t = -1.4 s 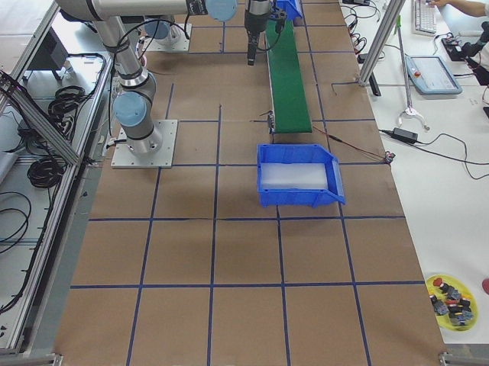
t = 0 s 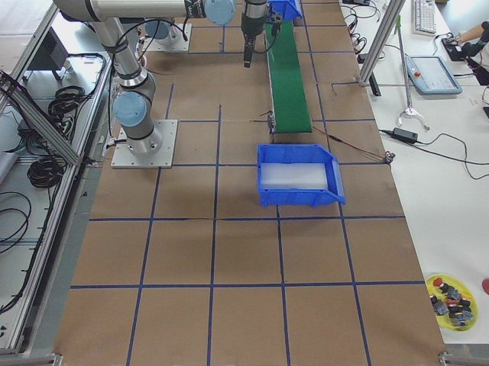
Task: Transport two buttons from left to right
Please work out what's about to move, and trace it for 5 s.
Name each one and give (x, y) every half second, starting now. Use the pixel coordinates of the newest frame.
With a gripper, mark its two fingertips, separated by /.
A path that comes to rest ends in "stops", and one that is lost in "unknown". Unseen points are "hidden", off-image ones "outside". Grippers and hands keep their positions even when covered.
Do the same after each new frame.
robot's left gripper: outside outside outside outside outside outside/(263, 1) (259, 0)/(259, 8) (257, 5)/(258, 12) (256, 6)/(257, 13) (258, 5)/(258, 8) outside

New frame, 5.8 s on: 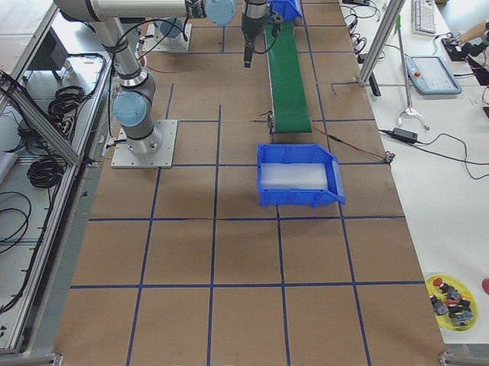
yellow-capped push button: hidden hidden hidden hidden (280, 29) (281, 31) (281, 33) (281, 36) (282, 39) (282, 42) (282, 45)
robot's left gripper: outside (278, 3)/(278, 7) (281, 18)/(281, 22) (279, 23)/(279, 28) (277, 25)/(277, 30) (282, 9)/(283, 20) outside outside outside outside outside

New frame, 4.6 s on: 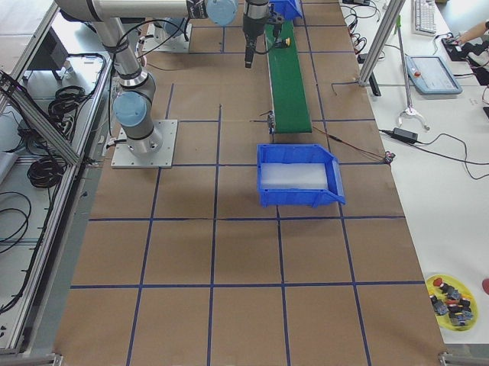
yellow-capped push button: (282, 43) (282, 45) (282, 48) (283, 51) (283, 53) (284, 56) (284, 58) (285, 61) (285, 64) (286, 67) (286, 70)
robot's left gripper: outside outside outside/(276, 4) (275, 3)/(275, 10) (275, 5)/(275, 12) (276, 6)/(275, 10) outside outside outside outside (282, 5)/(282, 9)
robot's right gripper: (251, 52)/(248, 67) (251, 53)/(248, 68) (251, 53)/(248, 68) (250, 53)/(248, 68) (250, 53)/(248, 68) (250, 53)/(248, 68) (250, 53)/(248, 68) (251, 53)/(248, 68) (251, 53)/(248, 68) (253, 55)/(251, 70) (270, 60)/(268, 75)

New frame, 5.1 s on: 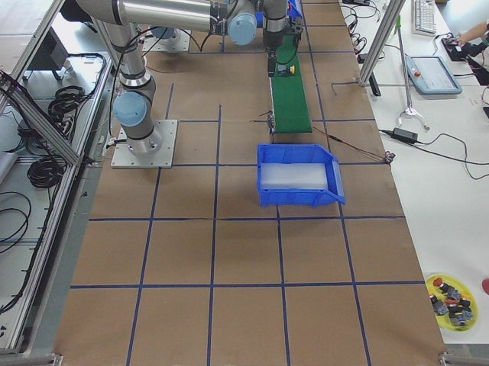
yellow-capped push button: (286, 71) (286, 74) (287, 76) (287, 79) (288, 81) (288, 84) (289, 87) (289, 91) (290, 94) (290, 97) (294, 100)
robot's left gripper: (282, 7)/(282, 11) (280, 17)/(281, 21) (280, 22)/(280, 26) (280, 20)/(281, 26) (282, 6)/(283, 15) outside outside outside outside stops
robot's right gripper: (273, 61)/(271, 76) (288, 65)/(287, 81) (298, 65)/(299, 82) (299, 68)/(300, 85) (296, 70)/(296, 87) (293, 72)/(294, 88) (292, 74)/(293, 90) (292, 79)/(293, 94) (293, 84)/(293, 99) (291, 89)/(292, 102) (289, 94)/(289, 104)

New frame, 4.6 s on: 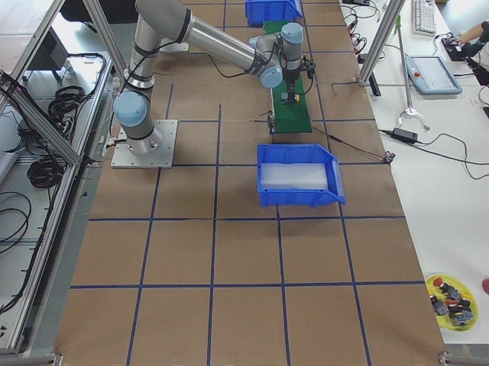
yellow-capped push button: (290, 98) (296, 101) (301, 104) (307, 109) (311, 132) (300, 147) (289, 162) (280, 173) (278, 176) (276, 179) (275, 181)
robot's right gripper: (290, 91)/(291, 103) (289, 95)/(289, 103) (295, 95)/(295, 101) (306, 108)/(307, 115) (309, 134)/(312, 142) (293, 159)/(297, 167) (283, 168)/(286, 176) (277, 172)/(280, 180) (274, 176)/(277, 184) (273, 172)/(278, 187) (283, 160)/(288, 176)

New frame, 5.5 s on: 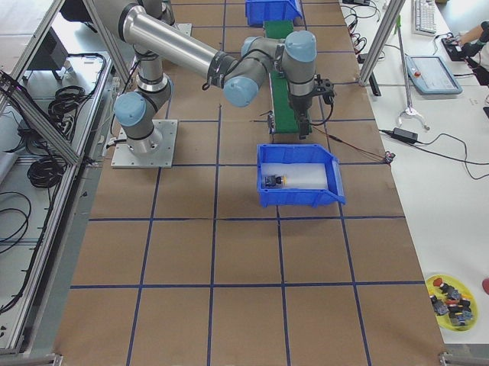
red-capped push button: hidden hidden (288, 79) (289, 83) (289, 86) (290, 89) (291, 93) (292, 96) (296, 99) (299, 103) (301, 104)
robot's right gripper: (298, 119)/(303, 137) (296, 79)/(297, 96) (291, 63)/(291, 78) (285, 65)/(286, 80) (289, 73)/(289, 89) (292, 82)/(291, 98) (294, 83)/(293, 98) (291, 89)/(290, 102) (287, 94)/(287, 101) (293, 93)/(293, 101) (298, 116)/(299, 125)

